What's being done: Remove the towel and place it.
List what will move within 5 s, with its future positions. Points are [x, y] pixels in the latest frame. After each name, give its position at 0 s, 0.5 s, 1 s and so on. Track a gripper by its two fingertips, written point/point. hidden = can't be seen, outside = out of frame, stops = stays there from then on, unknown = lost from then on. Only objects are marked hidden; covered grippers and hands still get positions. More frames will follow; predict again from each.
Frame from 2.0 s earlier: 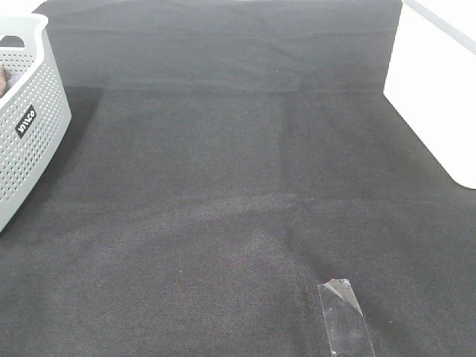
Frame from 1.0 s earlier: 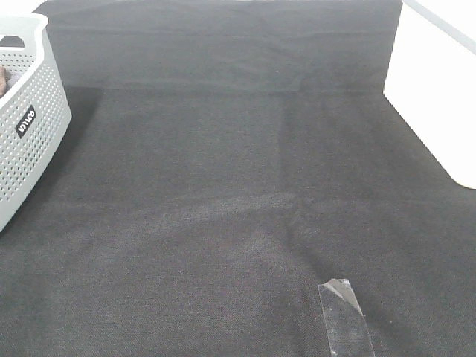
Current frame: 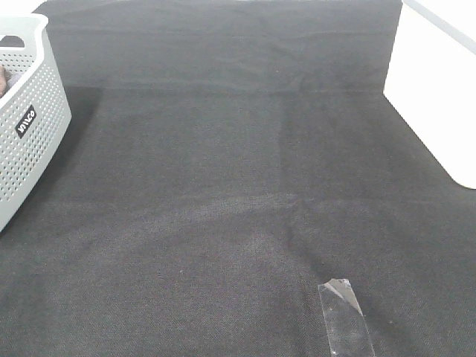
brown towel: [2, 80] [2, 80] [2, 80] [2, 80] [2, 80] [2, 80] [2, 80] [2, 80] [2, 80] [2, 79] [4, 67]

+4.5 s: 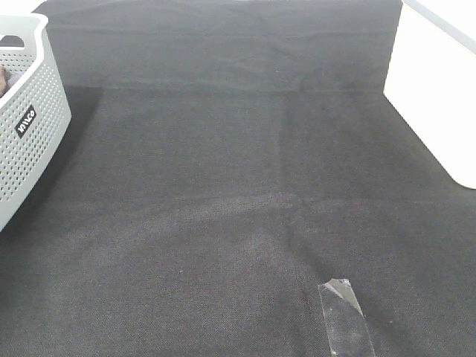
brown towel: [2, 80] [4, 67] [5, 55] [22, 49] [71, 58] [111, 65] [115, 63] [120, 62] [126, 61] [140, 65] [177, 45]
right gripper: outside outside outside outside outside [312, 88]/[351, 63] [211, 102]/[246, 70] [174, 101]/[200, 78] [179, 93]/[191, 86] [201, 102]/[205, 98] [286, 42]/[287, 37]

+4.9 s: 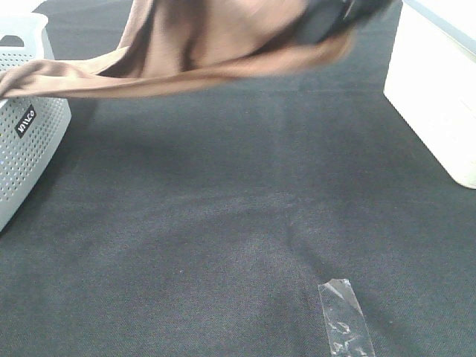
brown towel: [184, 43] [131, 60] [157, 58] [187, 55] [215, 50] [230, 43] [229, 43] [221, 43] [225, 46] [230, 48] [234, 51]

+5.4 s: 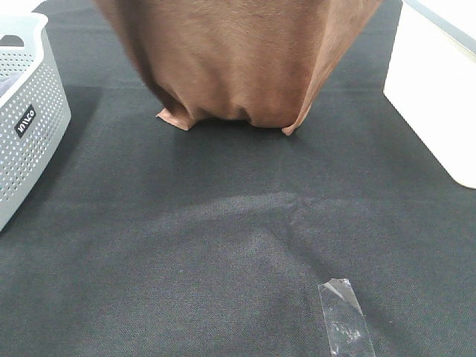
brown towel: [238, 52] [223, 69] [233, 104] [241, 143] [238, 187] [235, 232] [235, 261] stops
right gripper: outside outside outside [435, 110]/[440, 117] [438, 199]/[443, 205] [441, 287]/[447, 292] [443, 341]/[448, 345] outside outside outside outside

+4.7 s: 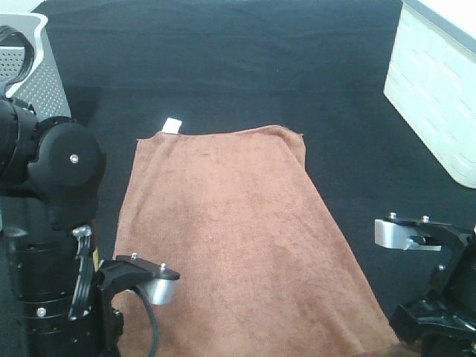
left gripper: outside outside outside outside [157, 148]/[105, 151] [145, 148]/[99, 157] [148, 147]/[105, 159] [159, 149]/[123, 159] [170, 152]/[142, 159] [172, 153]/[152, 157] [163, 150]/[151, 153]
right gripper: outside outside [380, 320]/[445, 312] [359, 226]/[416, 223] [338, 131]/[388, 134] [317, 118]/[360, 124] [306, 138]/[345, 144] [296, 139]/[329, 144] [286, 137]/[313, 140] [283, 136]/[303, 138] [288, 135]/[300, 137]

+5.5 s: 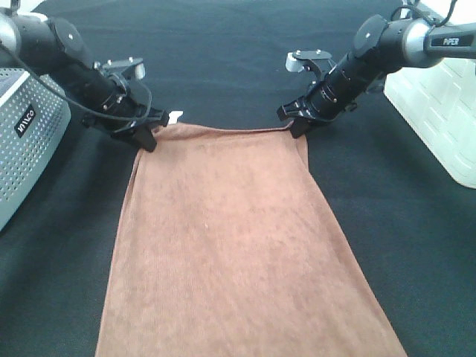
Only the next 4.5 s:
brown towel: [235, 258] [234, 241] [233, 229] [233, 227] [233, 232] [233, 237] stops
left gripper: [154, 147]/[150, 150] [157, 109]/[152, 114] [170, 83]/[167, 88] [180, 83]/[177, 88] [183, 94]/[181, 100] [189, 103]/[186, 109] [187, 105]/[185, 111] [185, 104]/[183, 110] [179, 100]/[177, 106] [176, 96]/[174, 102]
right gripper: [293, 135]/[297, 136] [295, 95]/[300, 97] [289, 71]/[292, 74] [282, 69]/[285, 73] [280, 78]/[282, 83] [278, 88]/[280, 93] [281, 89]/[283, 94] [284, 91]/[287, 96] [288, 94]/[290, 99] [290, 95]/[292, 100]

